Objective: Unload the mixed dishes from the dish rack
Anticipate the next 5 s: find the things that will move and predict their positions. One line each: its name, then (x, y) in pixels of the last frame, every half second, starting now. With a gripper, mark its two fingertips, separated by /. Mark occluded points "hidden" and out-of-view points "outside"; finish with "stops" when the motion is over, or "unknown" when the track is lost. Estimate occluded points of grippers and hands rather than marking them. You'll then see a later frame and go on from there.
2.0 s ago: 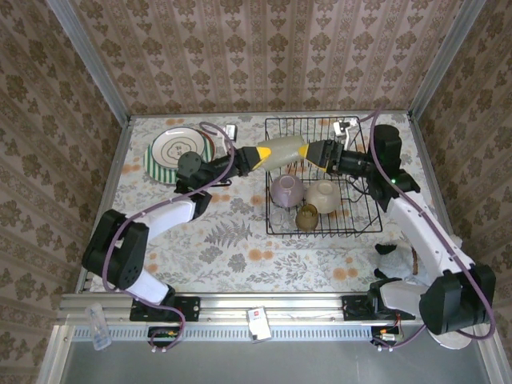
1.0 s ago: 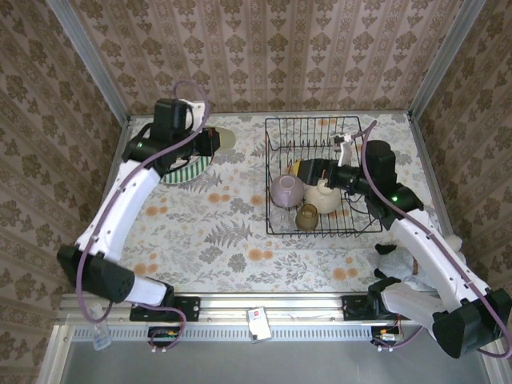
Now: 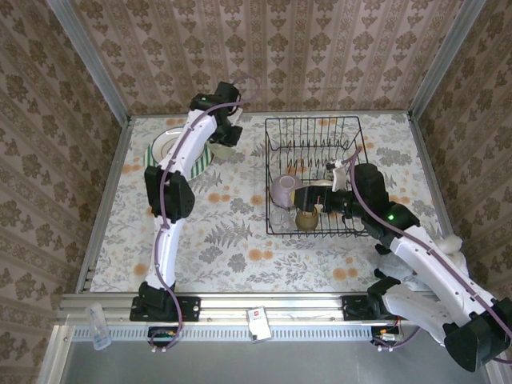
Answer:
amber cup: (307, 218) (307, 218) (307, 218) (307, 218) (307, 218) (307, 218) (307, 218) (307, 216) (306, 211) (305, 205) (305, 197)
robot's left gripper: (228, 143)/(228, 143) (229, 147)/(229, 147) (232, 149)/(232, 149) (228, 142)/(237, 145) (215, 121)/(241, 130) (188, 125)/(219, 128) (185, 150)/(203, 145) (195, 152)/(209, 150) (196, 153)/(210, 150) (196, 151)/(210, 148) (204, 151)/(216, 147)
robot's right gripper: (293, 194)/(313, 193) (295, 197)/(316, 197) (294, 199)/(314, 198) (293, 199)/(314, 199) (300, 195)/(324, 195) (299, 206)/(328, 205) (295, 212)/(321, 209) (297, 215)/(320, 212) (298, 214)/(316, 212) (299, 210)/(315, 208) (304, 191)/(320, 192)

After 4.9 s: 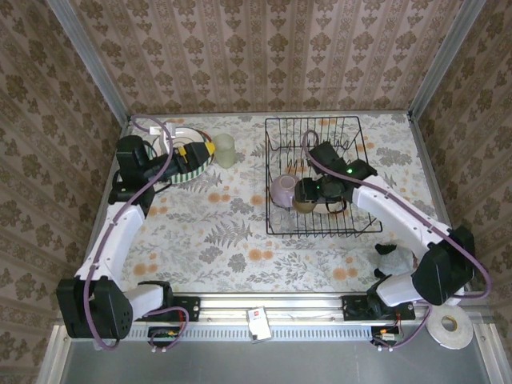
amber cup: (304, 200) (307, 184) (307, 170) (302, 164) (301, 163) (301, 163) (301, 163) (286, 151) (252, 158) (217, 166) (211, 172)
robot's left gripper: (201, 150)/(213, 147) (227, 152)/(235, 149) (259, 158)/(259, 153) (288, 166)/(286, 162) (293, 165)/(292, 162) (293, 161)/(293, 161) (296, 163)/(296, 163) (281, 152)/(281, 151) (254, 146)/(254, 146) (221, 166)/(222, 166) (218, 176)/(219, 176)
robot's right gripper: (301, 195)/(317, 195) (311, 180)/(325, 183) (312, 164)/(322, 170) (307, 158)/(315, 164) (303, 156)/(310, 162) (303, 154)/(308, 160) (302, 152)/(313, 162) (311, 154)/(326, 160) (302, 162)/(318, 165) (285, 174)/(306, 174) (287, 179)/(310, 179)

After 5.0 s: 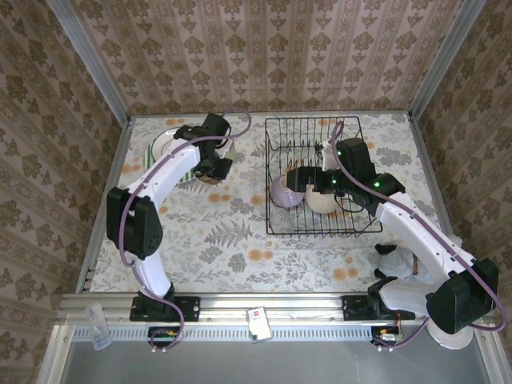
robot's left gripper: (218, 176)/(219, 176) (223, 175)/(224, 175) (225, 177)/(226, 177) (224, 177)/(225, 177) (224, 177)/(224, 177) (223, 174)/(225, 178) (221, 168)/(228, 184) (220, 160)/(230, 185) (207, 151)/(222, 178) (192, 157)/(221, 174) (207, 162)/(236, 174)
robot's right gripper: (287, 179)/(310, 179) (289, 183)/(312, 183) (289, 184)/(312, 184) (289, 184)/(312, 184) (287, 186)/(310, 186) (286, 187)/(309, 187) (286, 188)/(308, 187) (287, 187)/(310, 187) (285, 198)/(310, 196) (282, 211)/(307, 207) (286, 214)/(309, 210)

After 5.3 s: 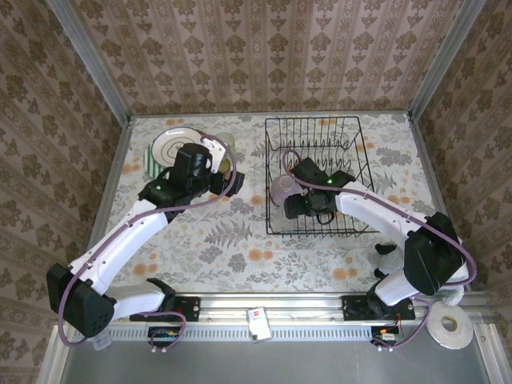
clear glass: (284, 219) (290, 219) (297, 219) (309, 219) (314, 221) (314, 221) (317, 220) (321, 219) (325, 219) stops
robot's left gripper: (210, 163)/(238, 174) (212, 163)/(240, 175) (212, 164)/(240, 175) (213, 165)/(241, 176) (213, 166)/(241, 178) (216, 167)/(243, 179) (220, 168)/(246, 180) (220, 169)/(246, 182) stops
robot's right gripper: (292, 211)/(314, 208) (307, 209)/(327, 207) (296, 208)/(320, 207) (291, 208)/(318, 207) (298, 212)/(325, 215) (299, 216)/(324, 220) (296, 225)/(320, 226) (306, 210)/(329, 209) (333, 215)/(356, 207) (338, 215)/(358, 203) (339, 217)/(357, 204)

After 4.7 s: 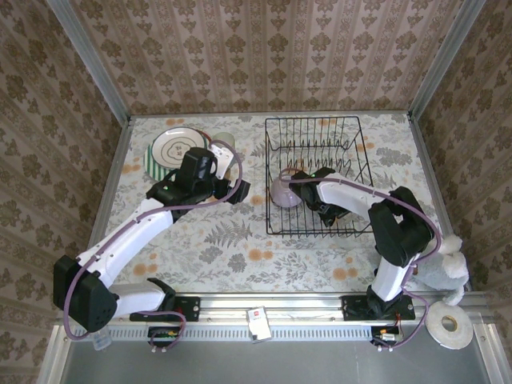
clear glass: (329, 218) (329, 218) (329, 218) (332, 216) (336, 215) (337, 213) (337, 213) (332, 209) (311, 188) (294, 170) (290, 167)
robot's left gripper: (219, 171)/(245, 184) (219, 172)/(245, 185) (217, 172)/(244, 185) (217, 172)/(243, 184) (227, 172)/(250, 188) (248, 179)/(261, 200) (244, 171)/(258, 190) (233, 162)/(250, 172) (249, 168)/(259, 173) (278, 173)/(281, 173) (283, 164)/(281, 163)
robot's right gripper: (338, 217)/(358, 205) (337, 218)/(356, 204) (330, 221)/(353, 205) (320, 218)/(347, 205) (333, 205)/(364, 203) (330, 208)/(355, 208) (331, 211)/(351, 210) (326, 210)/(342, 210) (307, 185)/(321, 187) (298, 162)/(306, 167) (296, 159)/(302, 165)

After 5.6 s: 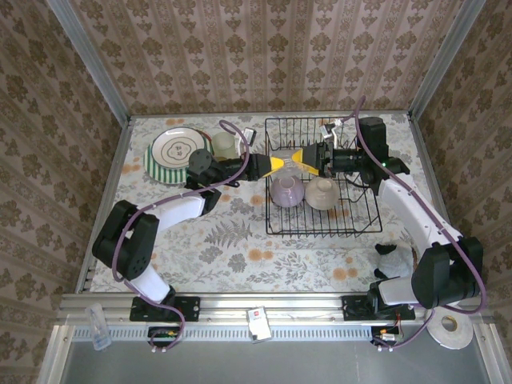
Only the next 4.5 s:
clear glass: (286, 162) (284, 161) (256, 154) hidden hidden (202, 181) stops
robot's left gripper: (283, 163)/(283, 163) (282, 163)/(282, 163) (260, 152)/(260, 152) (213, 177)/(213, 177) (205, 187)/(205, 187) (209, 184)/(209, 184) (214, 189)/(214, 189) (212, 187)/(212, 187) (209, 186)/(210, 188) (206, 183)/(213, 190)
robot's right gripper: (294, 159)/(298, 164) (289, 159)/(297, 168) (294, 162)/(307, 167) (285, 170)/(302, 173) (283, 180)/(301, 181) (285, 184)/(304, 184) (285, 188)/(304, 188) stops

